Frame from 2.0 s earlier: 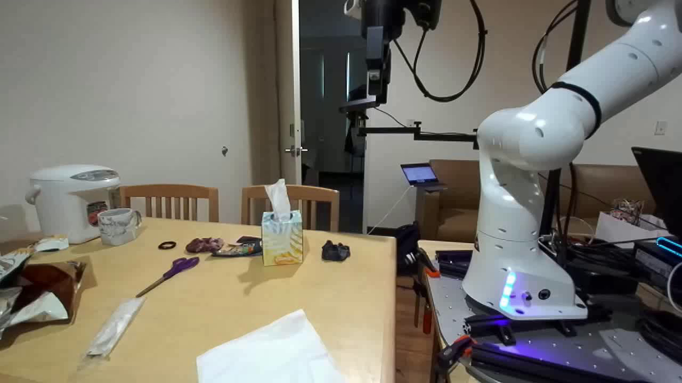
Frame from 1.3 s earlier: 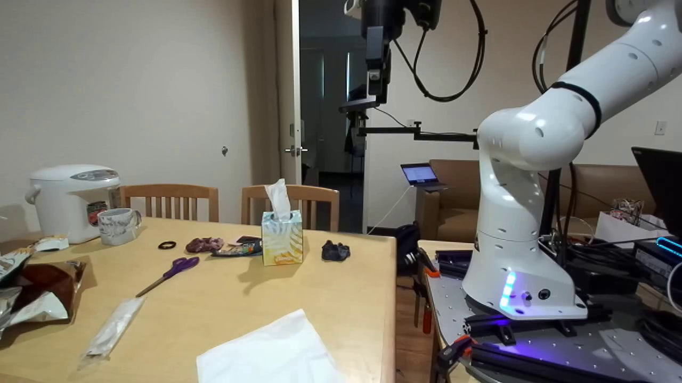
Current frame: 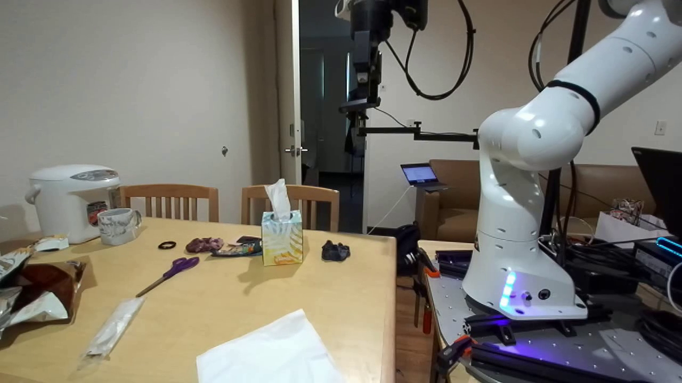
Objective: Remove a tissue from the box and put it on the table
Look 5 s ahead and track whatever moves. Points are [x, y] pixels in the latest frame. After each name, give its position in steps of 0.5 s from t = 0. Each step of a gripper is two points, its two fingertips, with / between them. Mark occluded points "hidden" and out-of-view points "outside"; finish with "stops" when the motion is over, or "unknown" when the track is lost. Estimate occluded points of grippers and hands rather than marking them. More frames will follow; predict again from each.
gripper: [372, 104]/[364, 98] [349, 103]/[338, 97] [324, 106]/[310, 100] [309, 103]/[293, 97] [295, 105]/[277, 100] [283, 122]/[264, 119] [287, 137]/[269, 136] [285, 150]/[267, 149] [289, 166]/[266, 164] [304, 167]/[283, 167] [304, 163]/[291, 165]

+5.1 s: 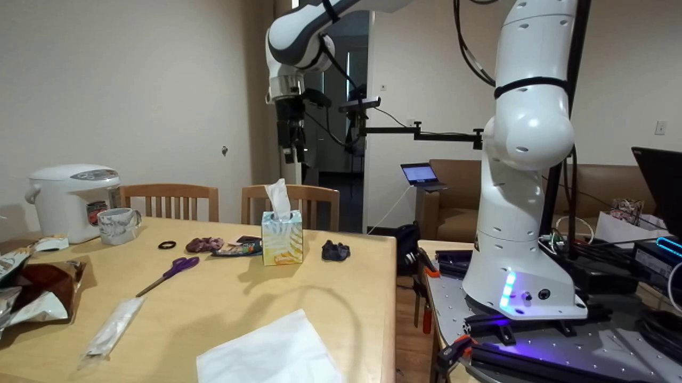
gripper: [302, 162]/[291, 164] [297, 160]/[290, 162] [293, 166]/[297, 167] [285, 165]/[299, 166] [259, 179]/[280, 183] [280, 183]/[301, 183] [283, 182]/[304, 182] [282, 184]/[303, 184] [285, 192]/[300, 193] [291, 190]/[295, 190] [290, 174]/[290, 174]

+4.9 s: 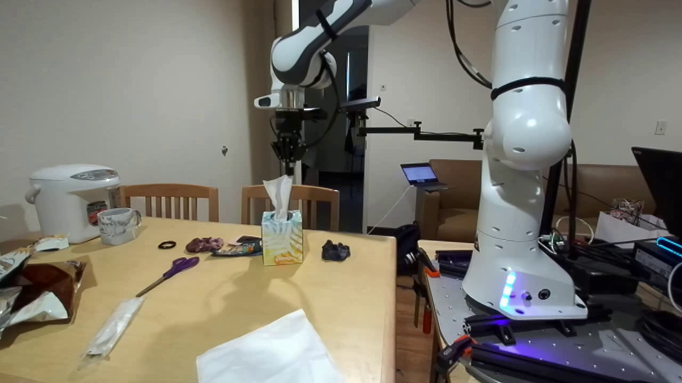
white tissue: [279, 196] [280, 189] [288, 174] [293, 165] [291, 175] [290, 210] [291, 238] [273, 257] [278, 271] [283, 280] [286, 280]
gripper: [290, 176]/[290, 176] [289, 164]/[290, 164] [295, 137]/[296, 137] [297, 119]/[297, 119] [291, 123]/[291, 123] [291, 163]/[291, 163] [290, 192]/[290, 192] [270, 213]/[271, 213] [261, 246]/[261, 246] [261, 260]/[261, 260] [270, 266]/[270, 266]

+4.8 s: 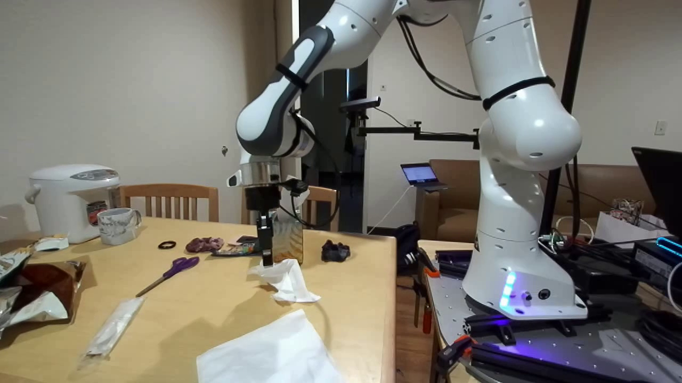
white tissue: [286, 281] [287, 280] [279, 271] [284, 266] [293, 274] [294, 277] [295, 279] [291, 280] [287, 282] [284, 285] [287, 289]
gripper: [269, 265]/[269, 265] [271, 262]/[270, 262] [268, 229]/[268, 229] [283, 219]/[283, 219] [277, 235]/[277, 235] [273, 239]/[273, 240] [275, 242]/[275, 242] [274, 242]/[274, 242] [273, 243]/[273, 243] [257, 259]/[257, 259] [260, 278]/[260, 278]

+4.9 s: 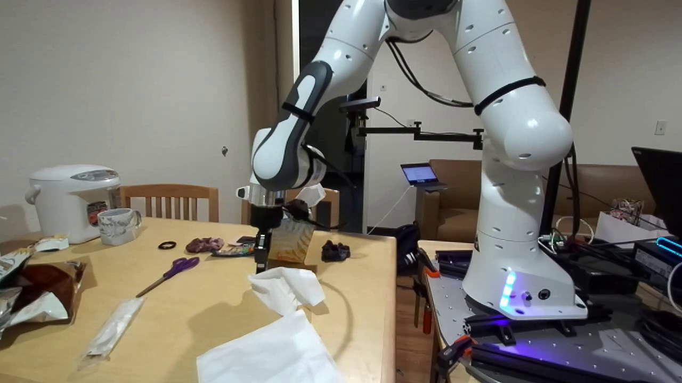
white tissue: [288, 289] [282, 289] [279, 283] [276, 277] [273, 270] [263, 275] [258, 282] [260, 289] [275, 295] [297, 297] [302, 295]
patterned tissue box: [290, 238] [285, 239] [281, 238] [278, 236] [274, 234] [267, 230] [262, 233] stops
dark snack packet: [238, 249] [237, 249] [235, 249] [232, 250] [230, 250] [225, 251] stops
gripper: [261, 275]/[261, 275] [248, 296]/[248, 296] [246, 297]/[246, 298] [248, 294]/[248, 294] [247, 276]/[247, 276] [228, 261]/[228, 262] [223, 282]/[223, 282] [222, 290]/[222, 290] [238, 293]/[237, 293] [264, 291]/[264, 292] [275, 288]/[275, 288]

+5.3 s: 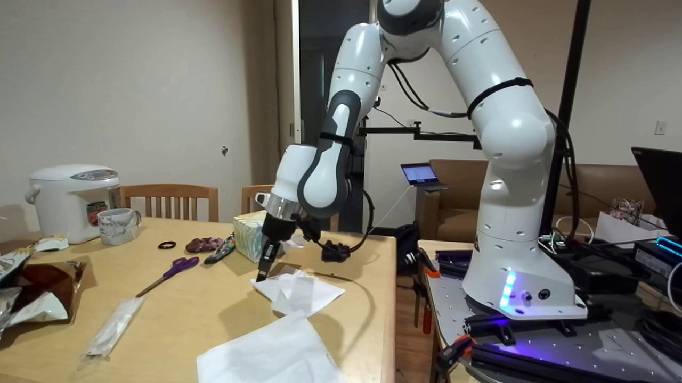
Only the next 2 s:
white tissue: [297, 294] [240, 296] [232, 304] stops
gripper: [261, 282]/[261, 282] [204, 262]/[204, 263] [197, 262]/[195, 273] [221, 253]/[218, 270] [235, 225]/[231, 240]

